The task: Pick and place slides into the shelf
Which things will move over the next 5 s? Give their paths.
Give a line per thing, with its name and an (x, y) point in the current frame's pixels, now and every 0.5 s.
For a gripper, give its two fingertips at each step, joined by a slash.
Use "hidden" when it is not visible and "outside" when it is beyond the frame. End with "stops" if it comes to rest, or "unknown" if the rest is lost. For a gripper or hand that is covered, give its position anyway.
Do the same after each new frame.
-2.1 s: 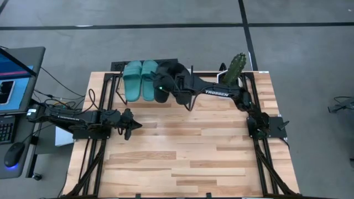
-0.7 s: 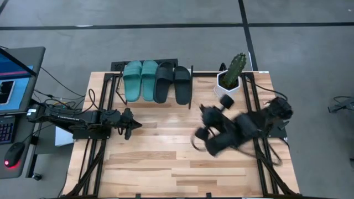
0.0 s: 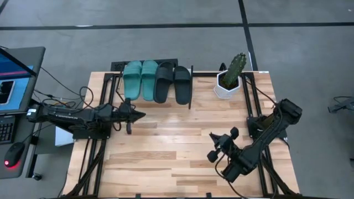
robot's left gripper: (147, 115)/(147, 115) (140, 106)/(140, 106) (146, 106)/(146, 106) (155, 111)/(155, 111) (153, 105)/(153, 105) (146, 102)/(146, 102) (155, 106)/(155, 106) (153, 100)/(153, 100) (146, 100)/(146, 100) (141, 94)/(141, 94) (141, 65)/(141, 65)
robot's right gripper: (210, 134)/(210, 134) (208, 140)/(208, 140) (209, 144)/(209, 144) stops

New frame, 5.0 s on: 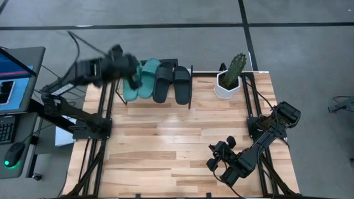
robot's left gripper: (141, 65)/(141, 65) (147, 48)/(147, 49) (148, 53)/(148, 53) (147, 53)/(147, 53) (150, 61)/(150, 61) (147, 64)/(147, 64) (145, 62)/(145, 62) (150, 65)/(150, 65) (151, 66)/(151, 66) (144, 59)/(144, 59) (142, 65)/(142, 65)

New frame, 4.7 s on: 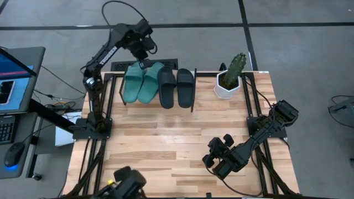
robot's left gripper: (145, 59)/(145, 59) (137, 65)/(137, 65) (133, 63)/(133, 63) (132, 66)/(132, 66) (133, 70)/(133, 70) (127, 69)/(127, 69) (131, 71)/(131, 71) (145, 61)/(145, 61) (148, 60)/(148, 60) (149, 67)/(149, 67) (148, 67)/(148, 67)

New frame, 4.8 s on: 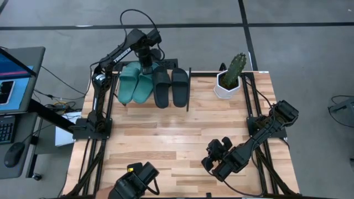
robot's left gripper: (149, 68)/(149, 68) (148, 68)/(148, 68) (146, 64)/(146, 64) (149, 66)/(149, 66) (134, 86)/(134, 86) (144, 85)/(144, 85) (150, 80)/(150, 80) (151, 78)/(151, 78) (149, 73)/(149, 73) (142, 73)/(142, 73) (137, 74)/(137, 74)
robot's right gripper: (207, 149)/(207, 149) (207, 152)/(207, 152) (206, 153)/(206, 153) (206, 154)/(206, 154) (207, 156)/(207, 156) stops

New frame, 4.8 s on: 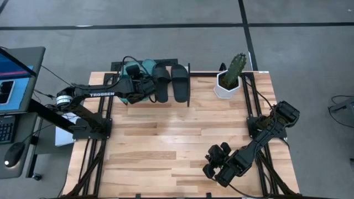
teal slide: (129, 81) (129, 81) (129, 81) (130, 81) (133, 81) (136, 82) stops
teal slide: (145, 80) (145, 80) (145, 80) (147, 80) (150, 81) (153, 81) stops
black slide: (161, 82) (161, 82) (161, 82) (162, 83) (165, 83) (168, 84) (171, 85) stops
black slide: (180, 83) (180, 83) (180, 83) (181, 84) (184, 85) (187, 86) stops
black metal shoe rack: (153, 86) (153, 86) (153, 86) (155, 86) (157, 86) (160, 87) stops
robot's left gripper: (140, 73)/(140, 73) (134, 72)/(134, 72) (143, 61)/(143, 61) (151, 65)/(151, 65) (155, 72)/(155, 72) (163, 74)/(163, 74) (159, 66)/(159, 66) (141, 75)/(141, 75) (120, 101)/(120, 101) (112, 107)/(112, 107) (114, 109)/(114, 109)
robot's right gripper: (205, 157)/(205, 157) (205, 157)/(205, 157) (204, 155)/(204, 155) (204, 156)/(204, 156) (204, 157)/(204, 157) (204, 157)/(204, 157) (200, 145)/(200, 145) (193, 119)/(193, 119) (189, 89)/(190, 87) (183, 75)/(189, 69) (176, 80)/(180, 72)

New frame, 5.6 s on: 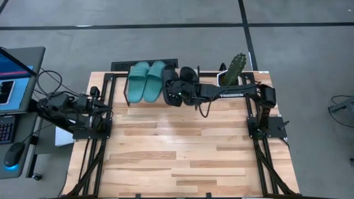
black slide: (170, 84) (169, 80) (169, 79) (169, 79) (169, 79) (170, 79) (171, 78) (173, 77) (173, 78) (173, 80) (173, 81)
robot's right gripper: (173, 87)/(176, 79) (175, 76)/(176, 75) (178, 73)/(178, 73) (172, 76)/(173, 75) (172, 77)/(175, 70) (171, 76)/(173, 70) (173, 70)/(173, 70) (178, 71)/(178, 71) (181, 71)/(181, 71) (179, 72)/(180, 71) (173, 73)/(175, 66)

